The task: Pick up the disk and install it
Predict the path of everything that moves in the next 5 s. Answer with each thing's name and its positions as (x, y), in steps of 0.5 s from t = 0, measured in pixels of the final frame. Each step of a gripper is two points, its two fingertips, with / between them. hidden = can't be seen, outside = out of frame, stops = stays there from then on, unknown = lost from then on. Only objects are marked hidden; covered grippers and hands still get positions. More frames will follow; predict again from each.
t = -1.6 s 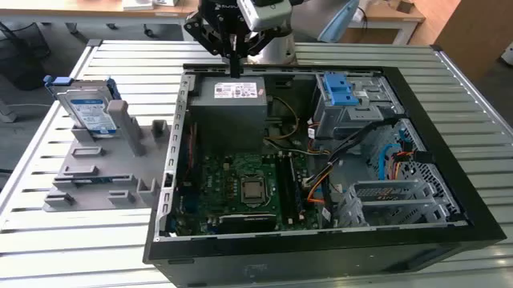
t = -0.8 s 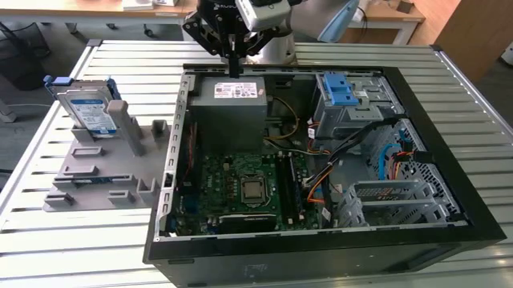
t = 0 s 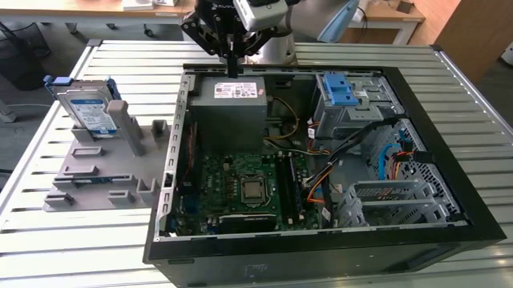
gripper: (235, 76)/(234, 76) (234, 76)/(234, 76) (233, 76)/(233, 76) (233, 76)/(233, 76) (233, 76)/(233, 76) (231, 76)/(231, 76) (229, 76)/(229, 76) (227, 76)/(227, 76) stops

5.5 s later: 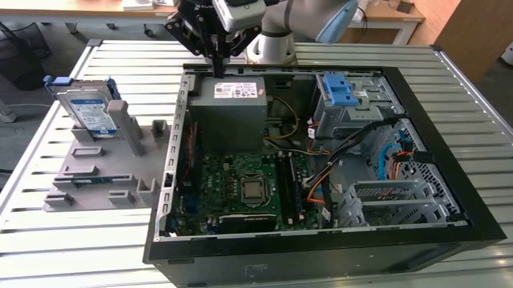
gripper: (222, 77)/(221, 77) (218, 77)/(218, 77) (216, 77)/(215, 77) (213, 77)/(212, 77) (210, 77)/(210, 77) (208, 77)/(207, 77) (205, 77)/(205, 77) (203, 77)/(203, 77) (201, 77)/(200, 77) (199, 77)/(198, 77) (196, 77)/(196, 77)

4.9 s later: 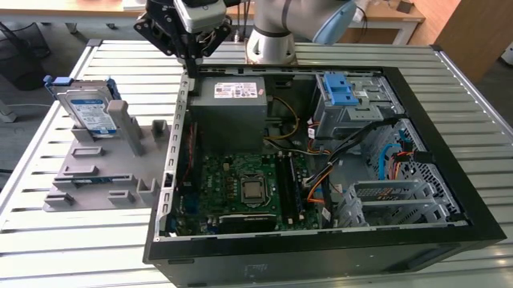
gripper: (197, 77)/(196, 77) (194, 77)/(194, 77) (192, 77)/(191, 77) (189, 77)/(189, 77) (187, 77)/(187, 77) (185, 77)/(184, 77) (182, 77)/(182, 77) (180, 77)/(179, 77) (177, 76)/(177, 76) (176, 76)/(175, 76) (172, 74)/(171, 74)

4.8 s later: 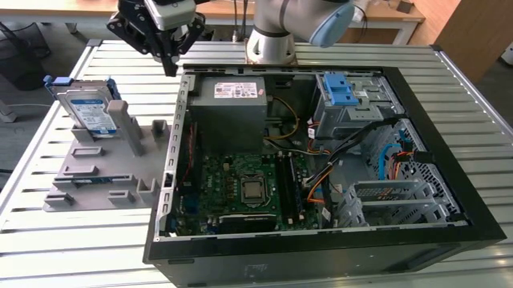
gripper: (174, 75)/(174, 75) (168, 74)/(168, 74) (166, 73)/(165, 73) (166, 73)/(165, 73) (164, 73)/(164, 73) (162, 73)/(162, 73) (160, 72)/(160, 72) (159, 72)/(158, 72) (155, 71)/(155, 71) (152, 70)/(151, 70) (148, 69)/(148, 69)

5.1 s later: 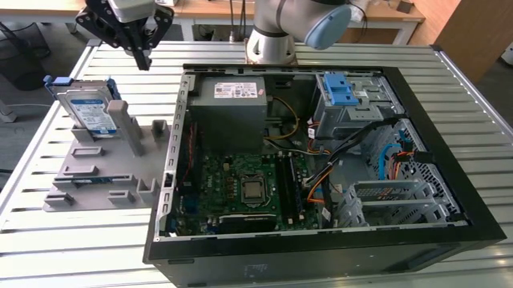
gripper: (147, 69)/(147, 69) (143, 68)/(143, 68) (139, 68)/(139, 68) (136, 67)/(135, 67) (132, 66)/(132, 66) (129, 65)/(128, 65) (127, 64)/(126, 64) (126, 63)/(126, 63) (123, 64)/(123, 64) (118, 64)/(118, 64) (111, 64)/(110, 64)

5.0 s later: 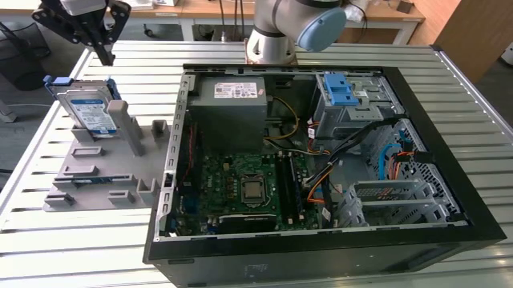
gripper: (111, 64)/(110, 64) (104, 65)/(103, 65) (97, 65)/(97, 65) (91, 65)/(91, 65) (87, 65)/(87, 65) (83, 65)/(82, 65) (77, 64)/(77, 64) (72, 64)/(71, 64) (64, 64)/(63, 64) (58, 64)/(57, 64) (55, 64)/(54, 64)

